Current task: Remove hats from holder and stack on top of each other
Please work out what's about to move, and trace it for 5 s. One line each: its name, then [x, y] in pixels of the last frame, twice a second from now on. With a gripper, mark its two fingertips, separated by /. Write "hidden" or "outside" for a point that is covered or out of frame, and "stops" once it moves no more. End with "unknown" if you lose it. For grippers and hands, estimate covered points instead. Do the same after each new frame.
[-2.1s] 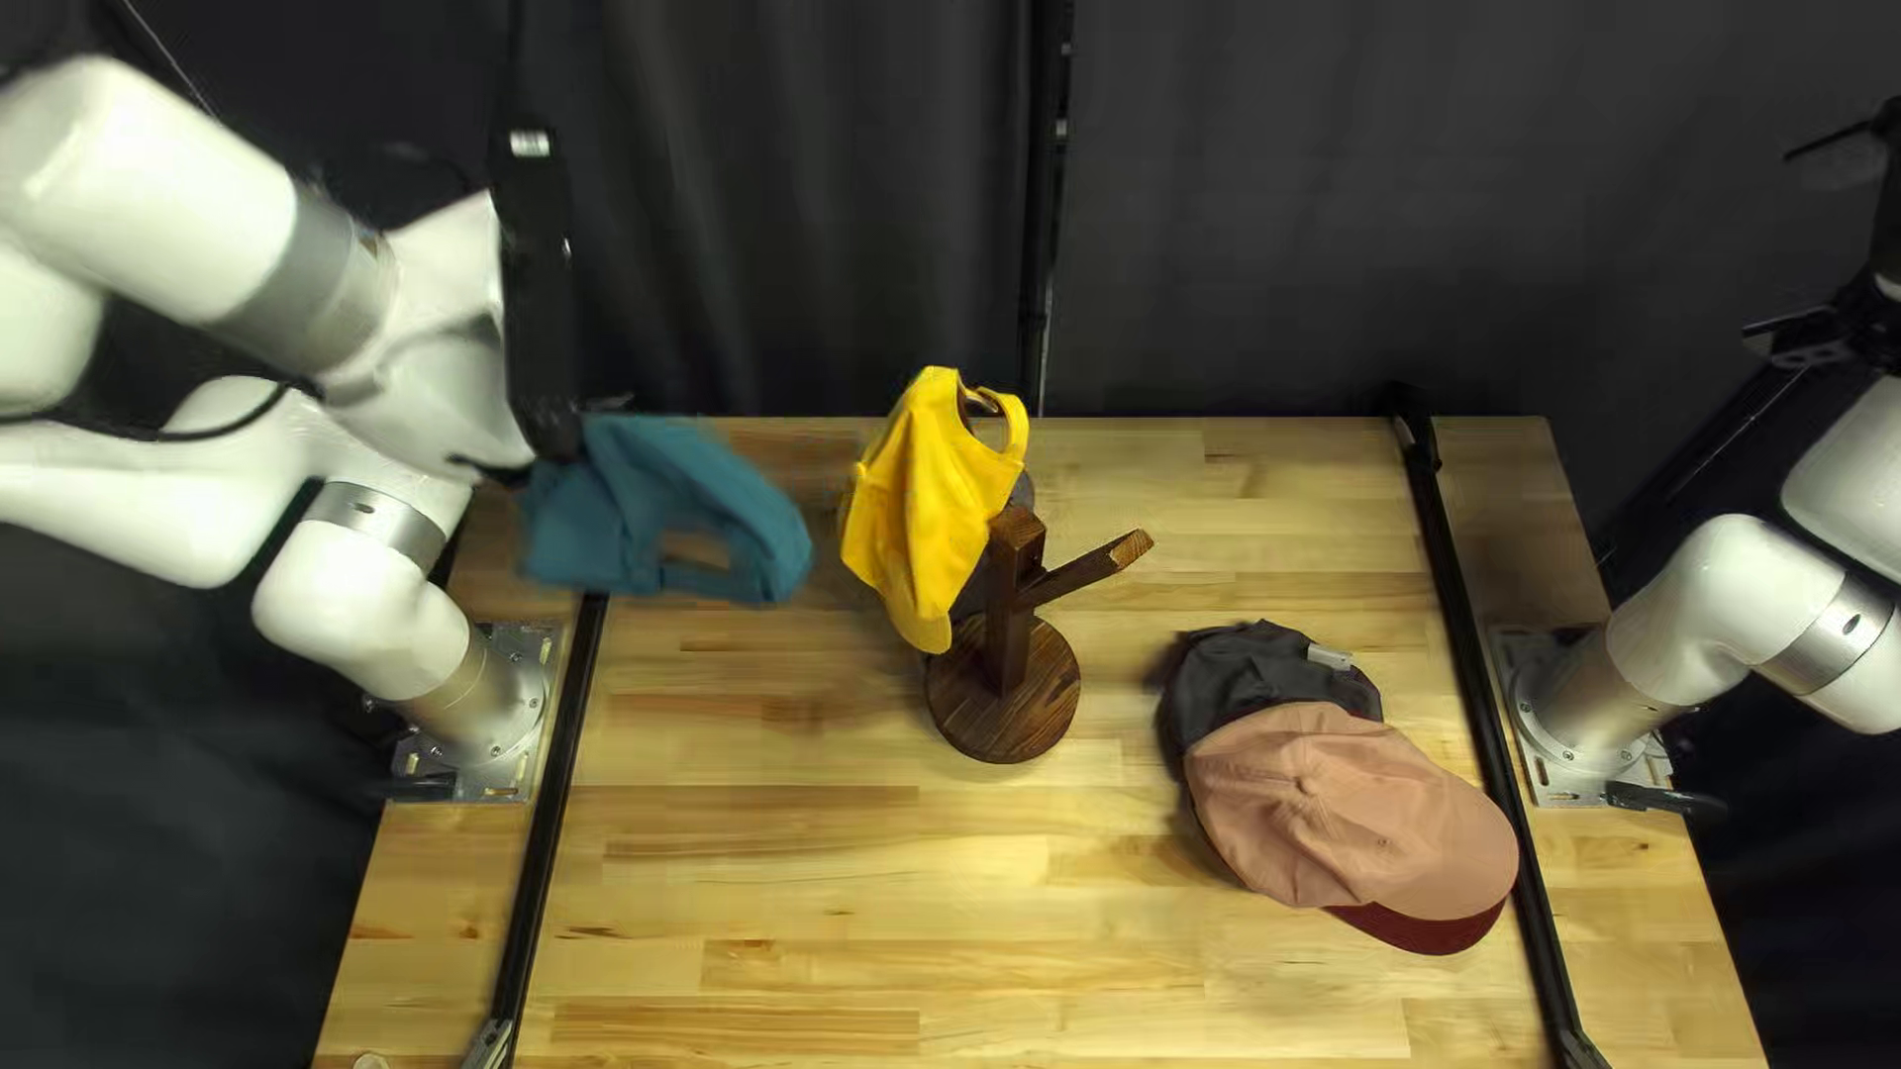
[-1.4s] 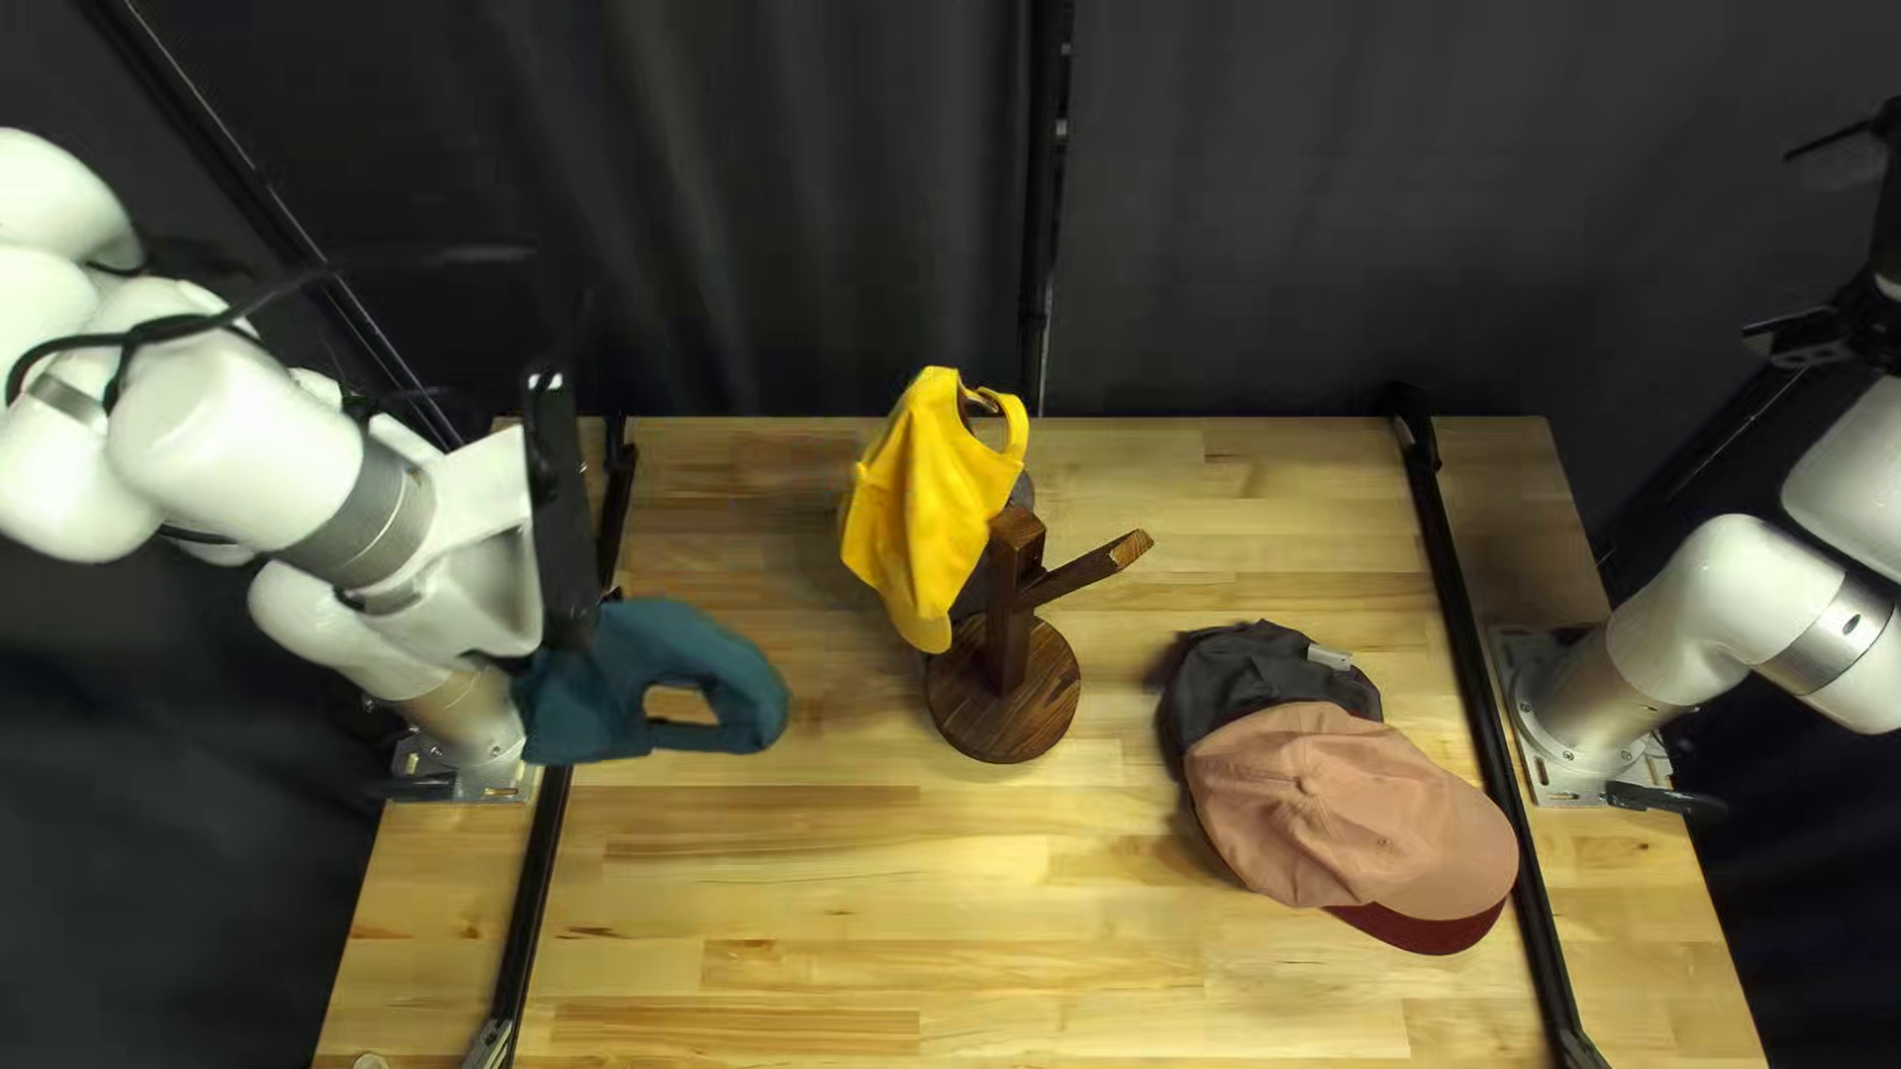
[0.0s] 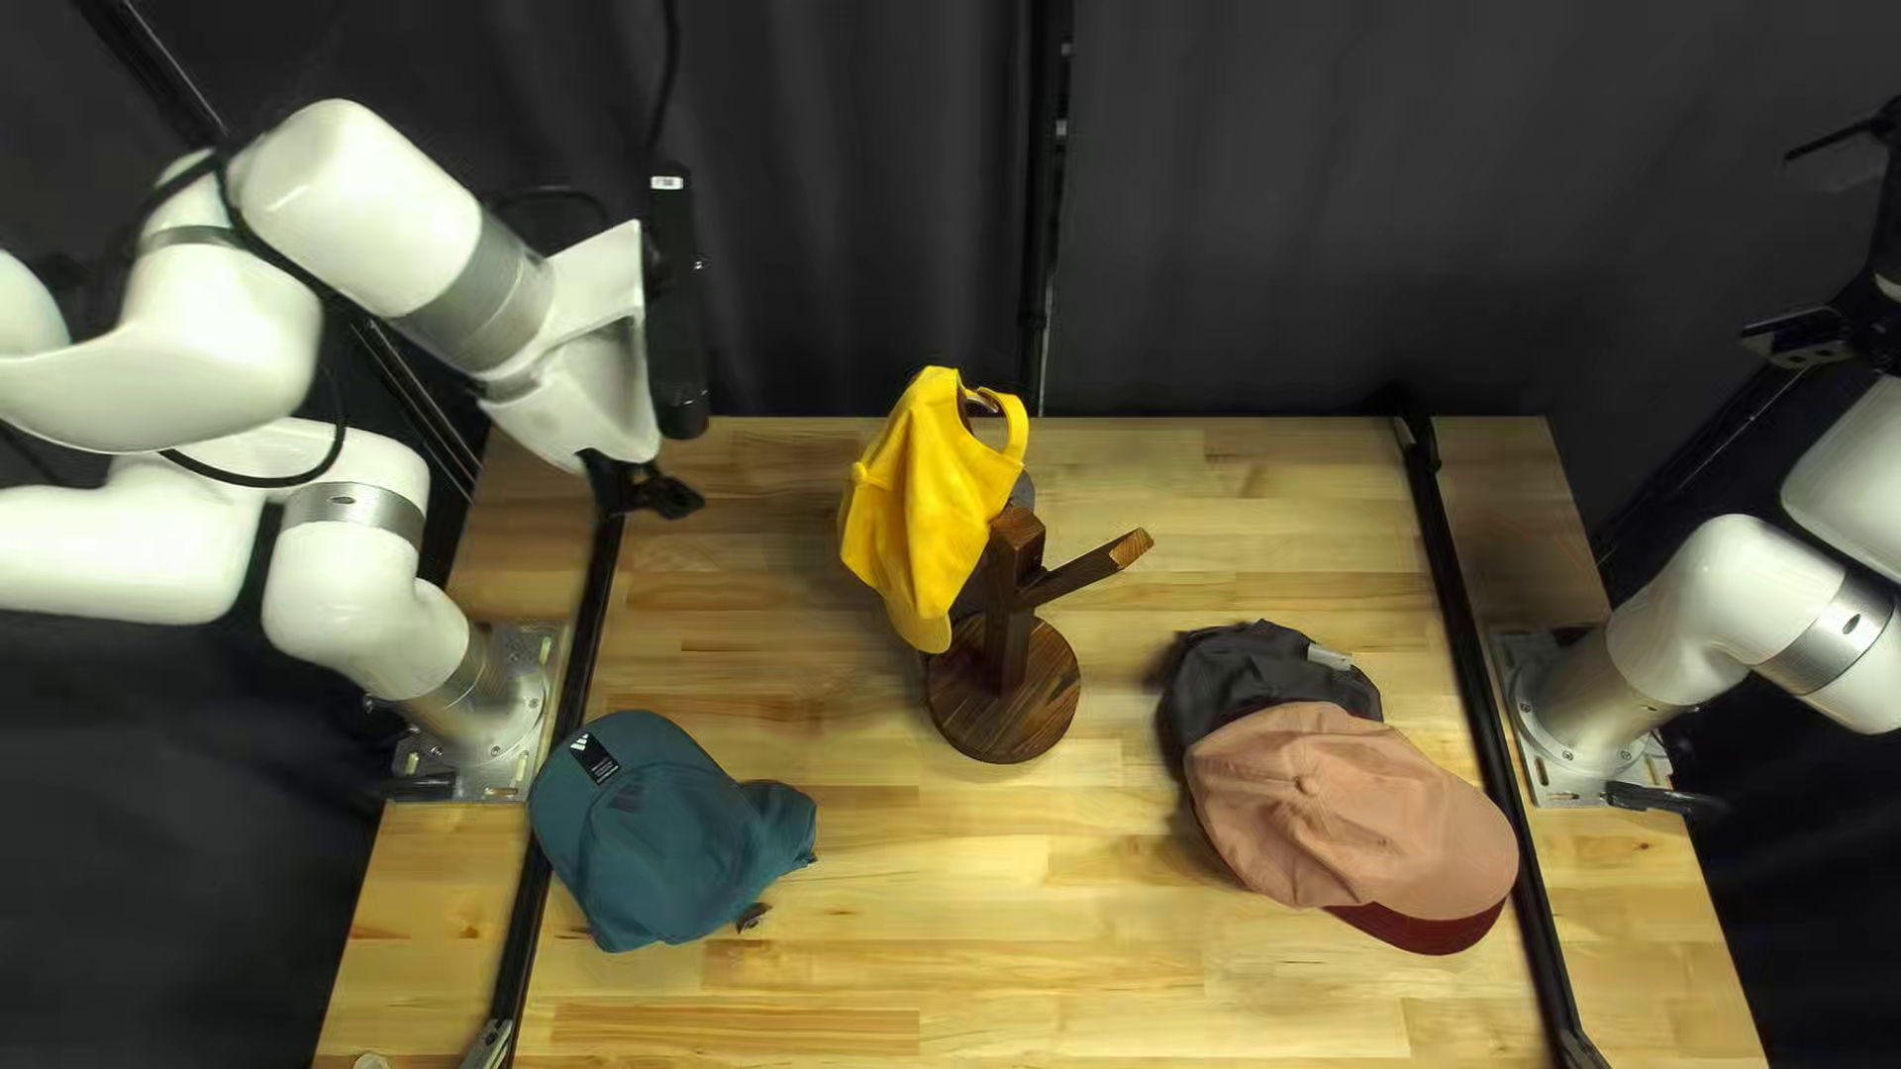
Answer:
yellow cap: [927, 502] [927, 502] [927, 502] [927, 502] [927, 502] [927, 502] [929, 502] [926, 496] [924, 455] [921, 389] [847, 419]
left gripper: [704, 502]/[707, 413] [794, 529]/[782, 422] [818, 532]/[802, 425] [843, 535]/[822, 428] [865, 537]/[844, 430] [881, 530]/[867, 434] [888, 509]/[880, 466] [883, 485]/[880, 467] [874, 415]/[871, 398] [862, 339]/[859, 321] [782, 374]/[779, 356]

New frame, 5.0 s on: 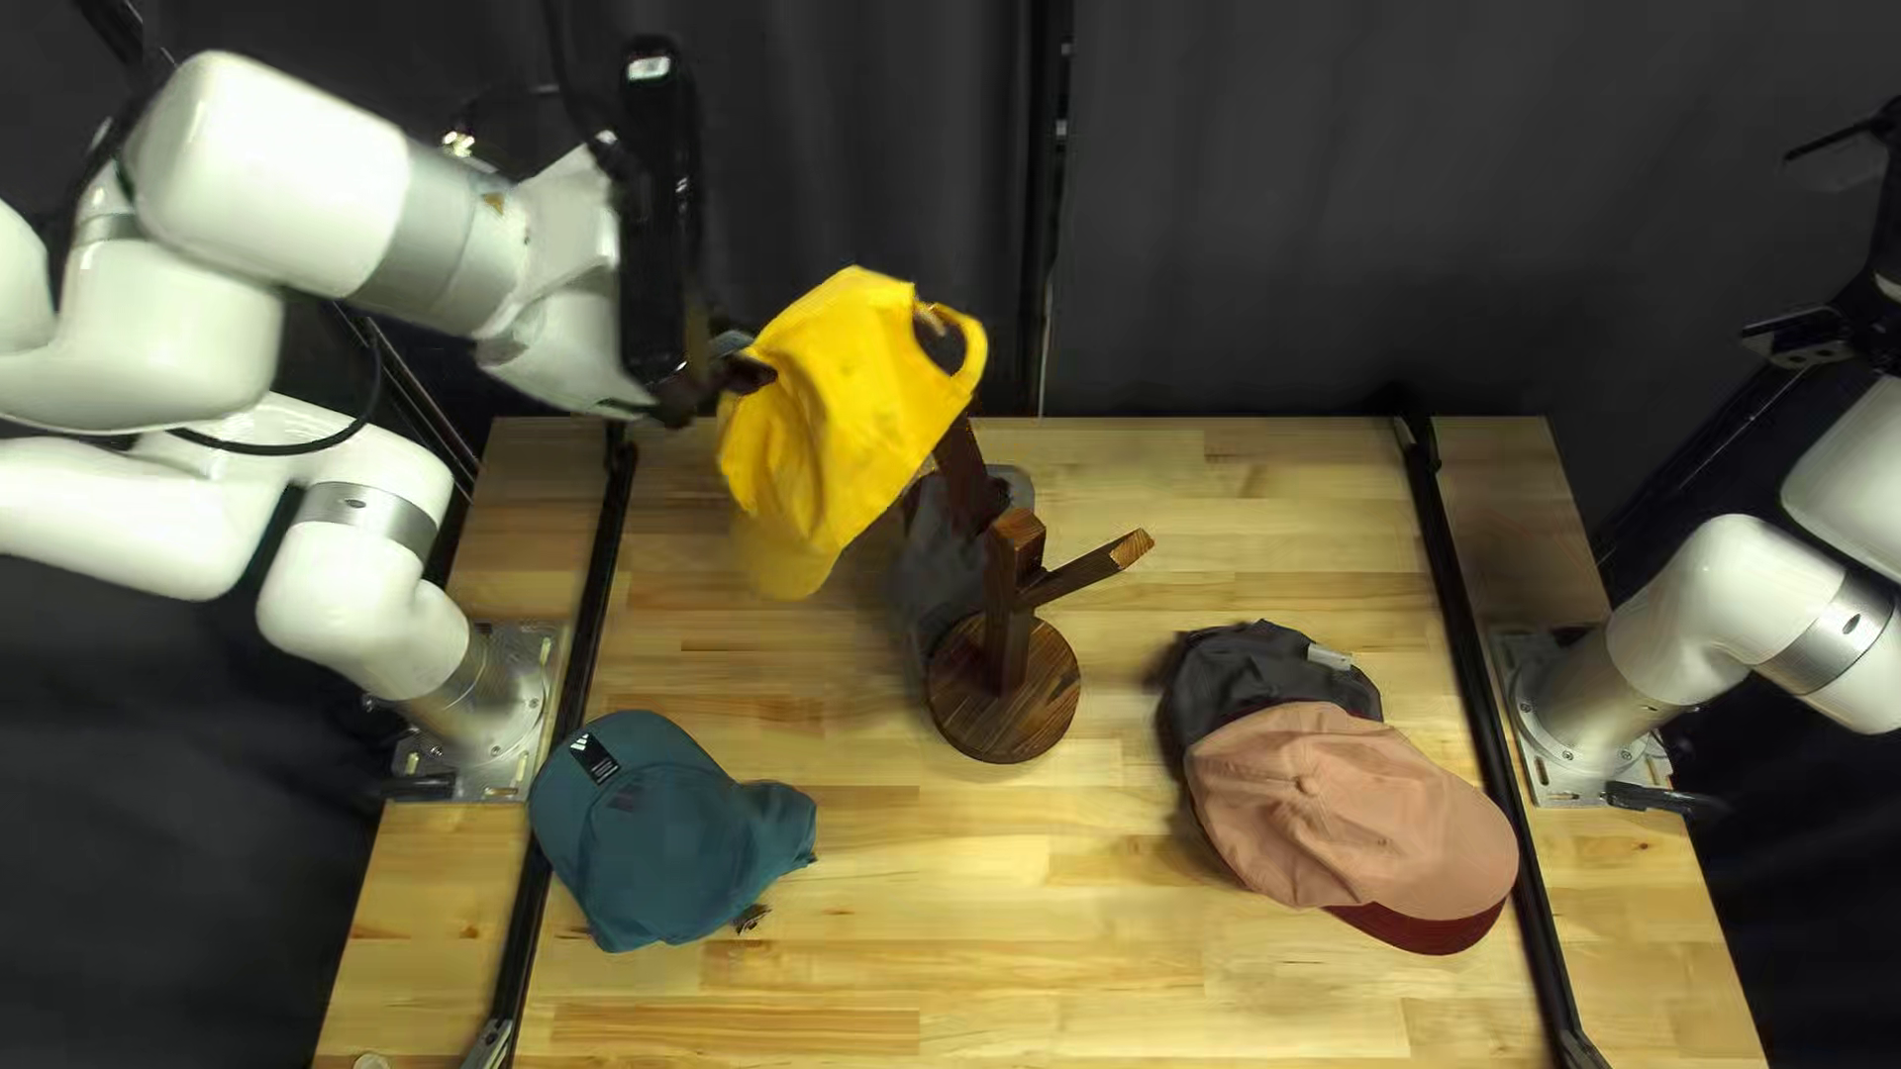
yellow cap: [841, 422] [764, 479] [711, 581] [657, 683] [610, 754] [644, 794] [656, 814] stops
left gripper: [775, 377]/[772, 359] [699, 440]/[699, 423] [655, 537]/[656, 519] [611, 633]/[613, 615] [579, 701]/[582, 683] [598, 757]/[601, 722] [594, 766]/[609, 690] [584, 758]/[612, 637] [624, 682]/[634, 567] [670, 674]/[667, 558] [736, 674]/[725, 558]

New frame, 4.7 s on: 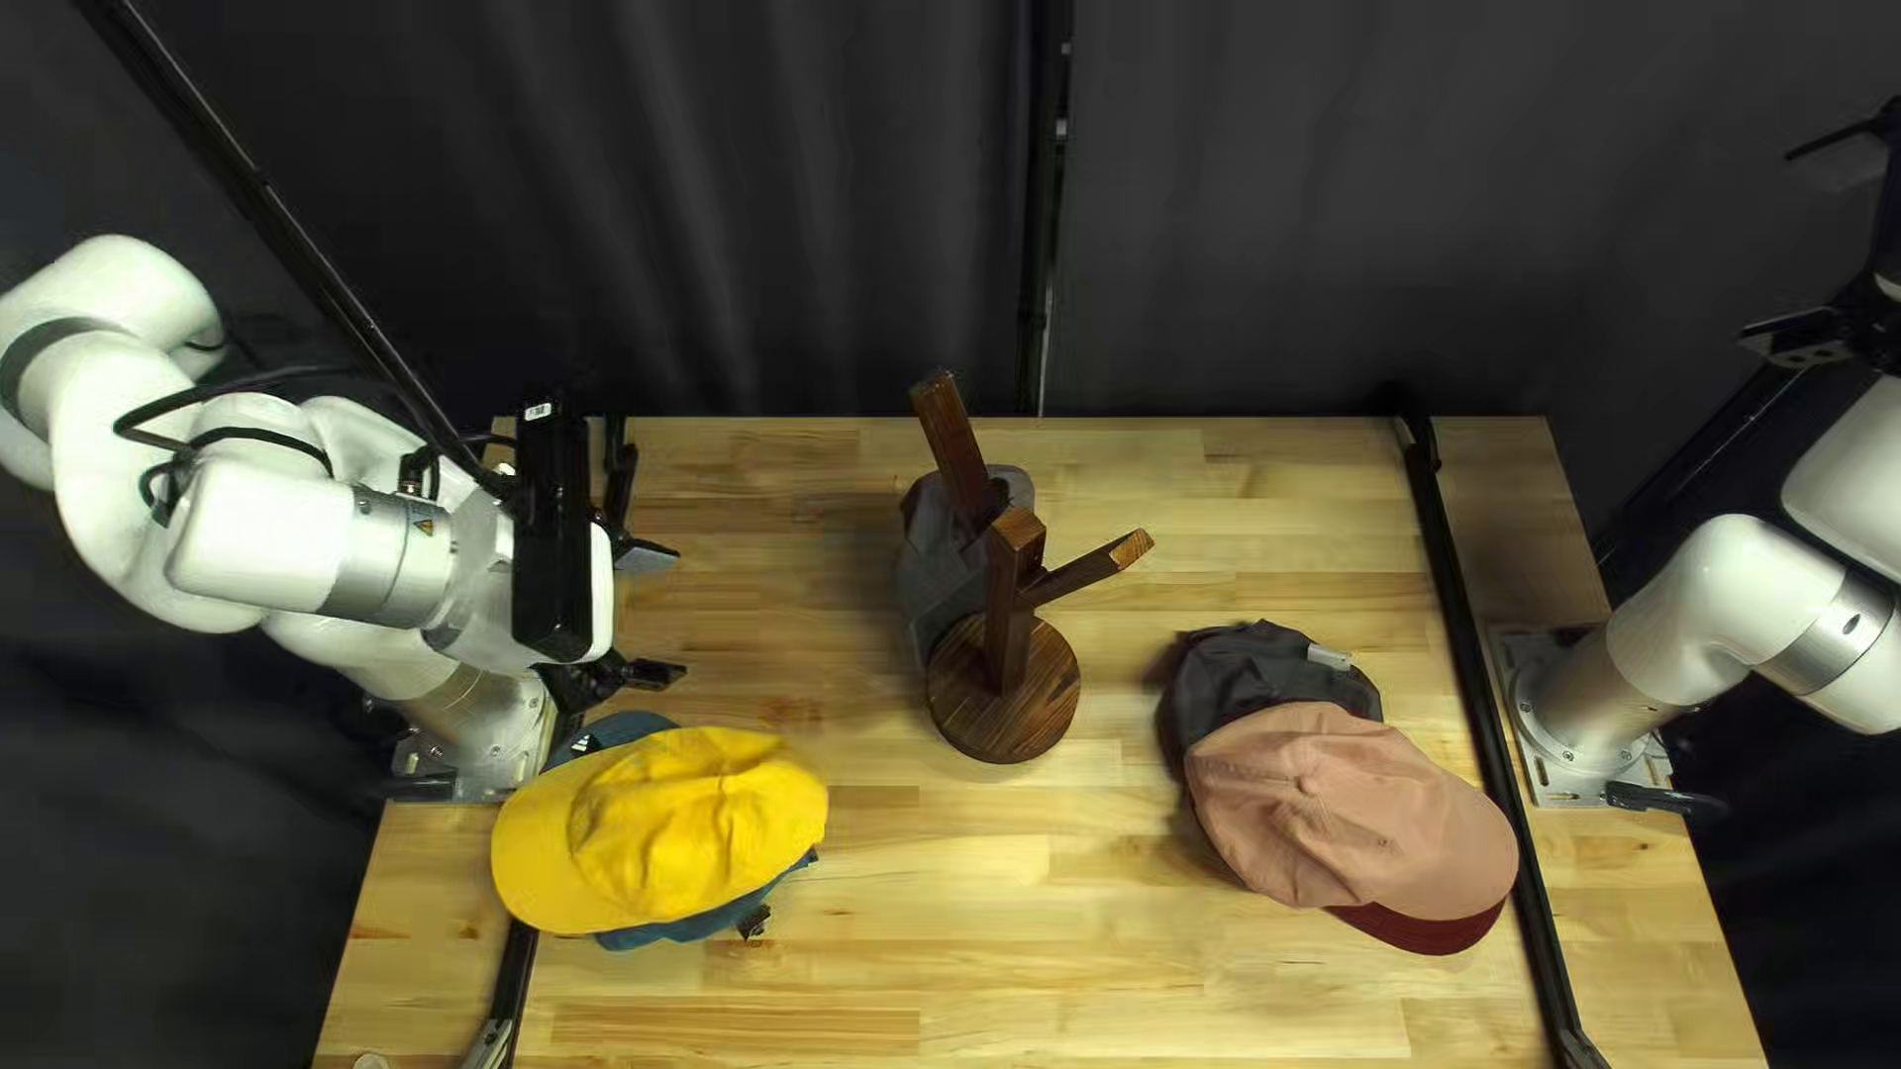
gray cap with white logo: [959, 561] [959, 561] [959, 561] [959, 561] [959, 561] [959, 561] [959, 561] [955, 564] [937, 555] [907, 512] [903, 474]
left gripper: [686, 671]/[680, 555] [763, 668]/[751, 554] [824, 639]/[812, 533] [856, 619]/[842, 517] [897, 603]/[882, 502] [914, 595]/[902, 497] [923, 589]/[913, 496] [926, 566]/[920, 527] [911, 538]/[907, 519] [873, 485]/[870, 467] [864, 439]/[861, 421]

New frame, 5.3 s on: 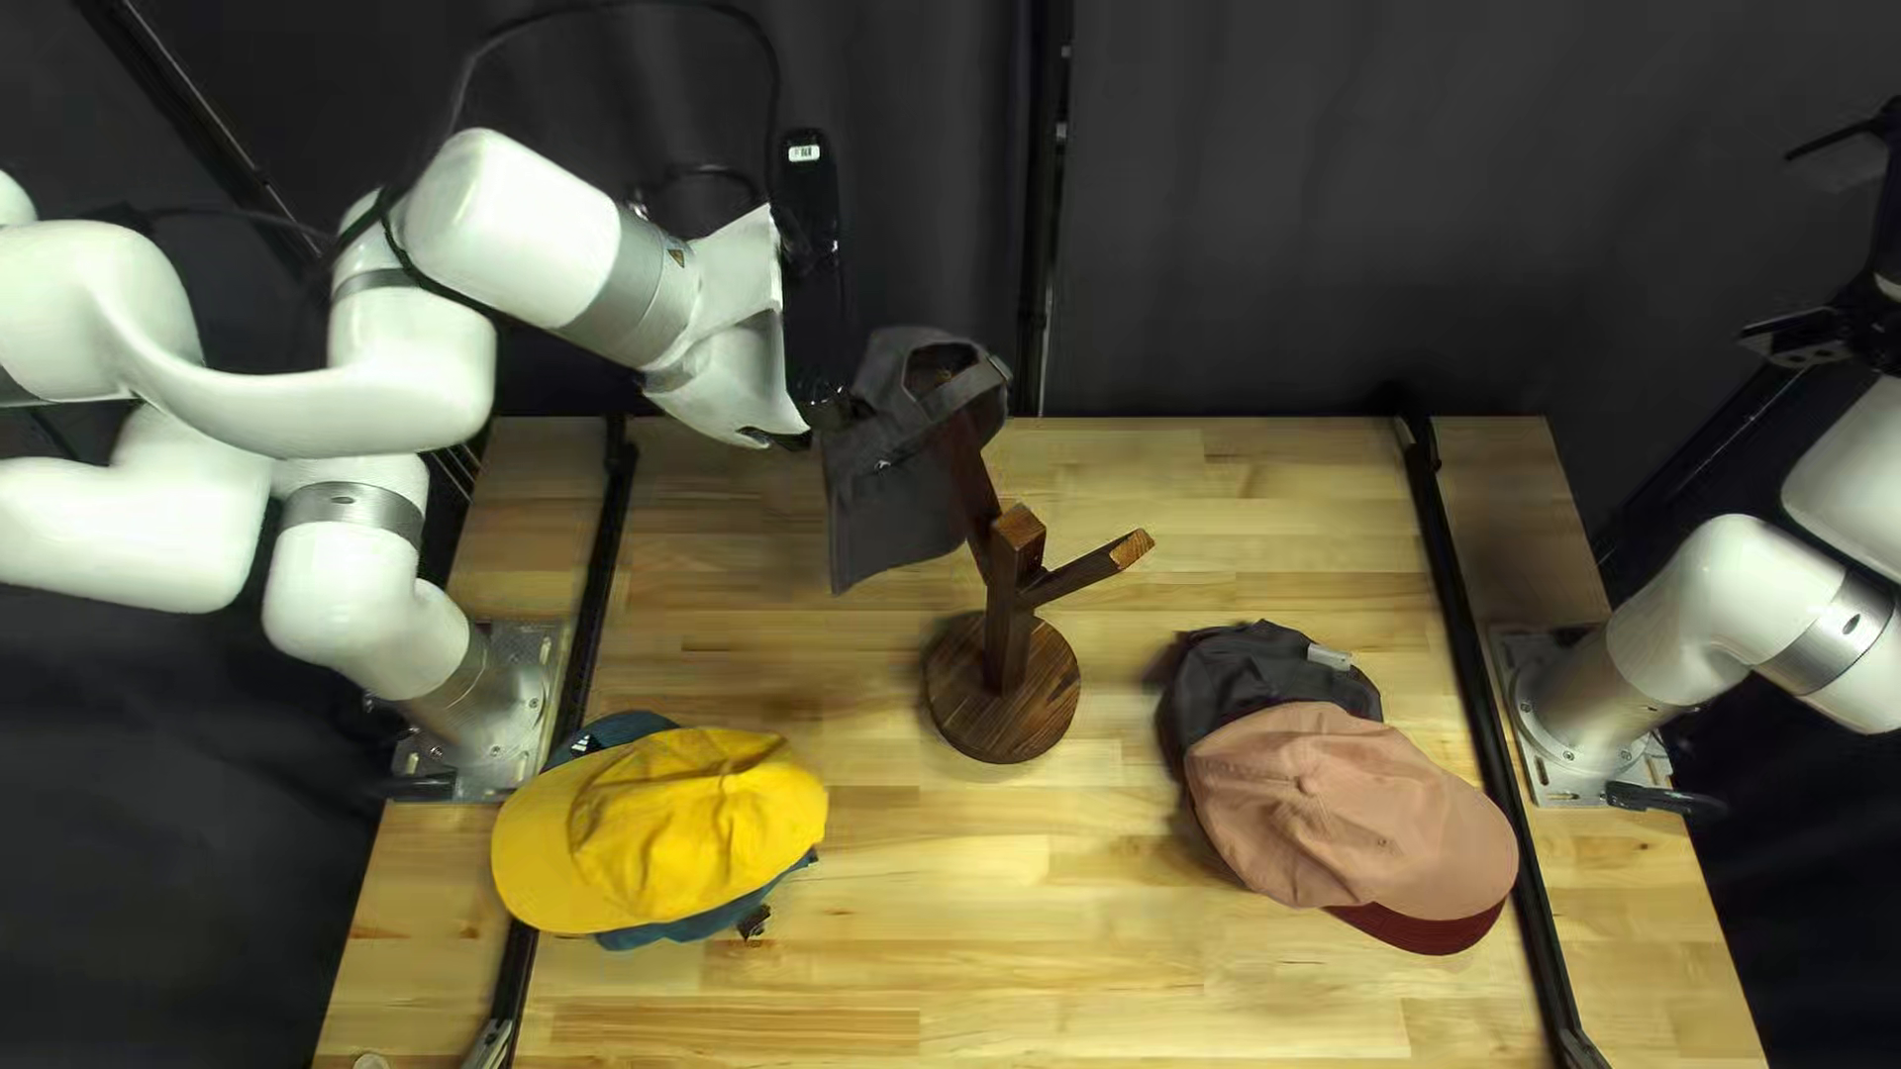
gray cap with white logo: [906, 451] [876, 420] [793, 456] [710, 492] [636, 546] [590, 658] [564, 730] [610, 745] [656, 760] [702, 774] [704, 775]
left gripper: [864, 413]/[861, 395] [828, 379]/[825, 361] [746, 416]/[744, 398] [663, 453]/[662, 435] [589, 513]/[590, 495] [545, 645]/[548, 627] [517, 725]/[523, 707] [550, 743]/[565, 696] [583, 762]/[607, 685] [616, 780]/[649, 675] [617, 646]/[639, 547]

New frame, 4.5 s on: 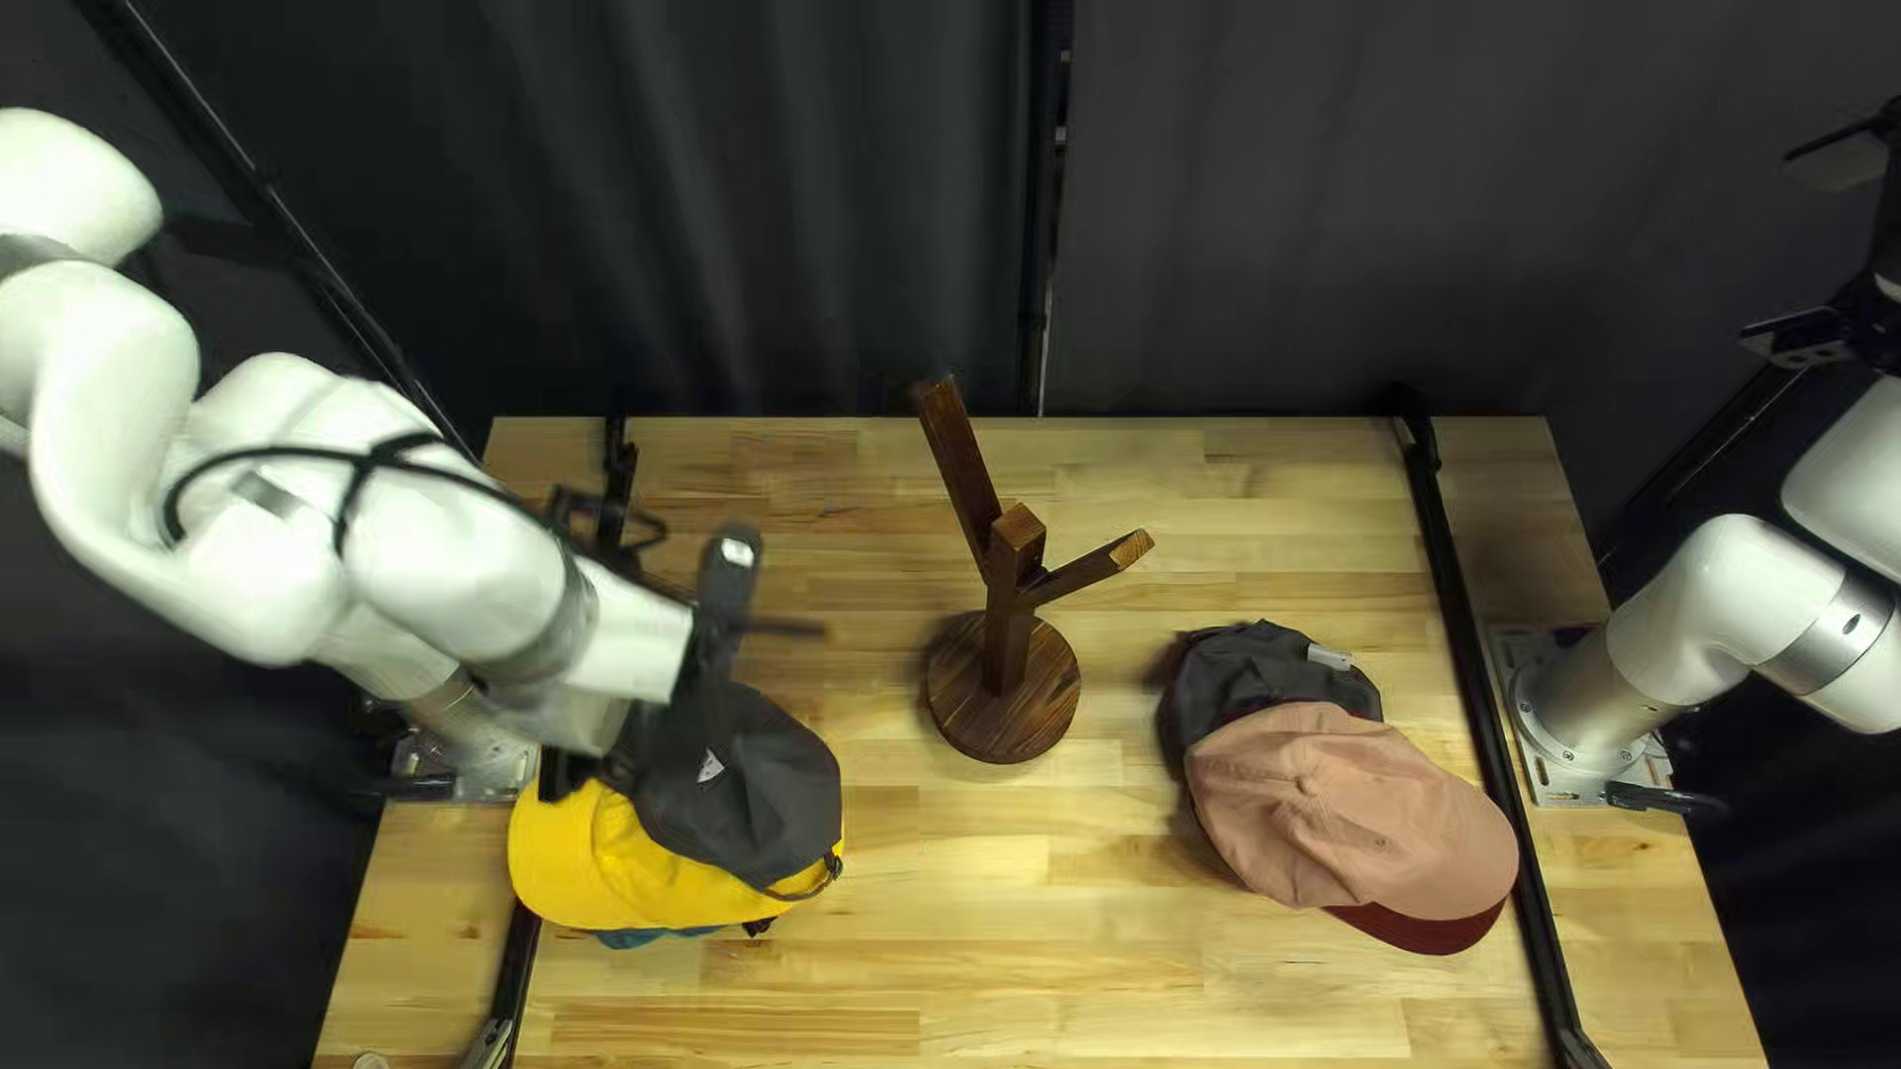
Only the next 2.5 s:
left gripper: [618, 781]/[651, 674] [616, 640]/[639, 542] [615, 500]/[627, 409] [606, 460]/[615, 370] [594, 452]/[603, 361] [588, 448]/[597, 356]

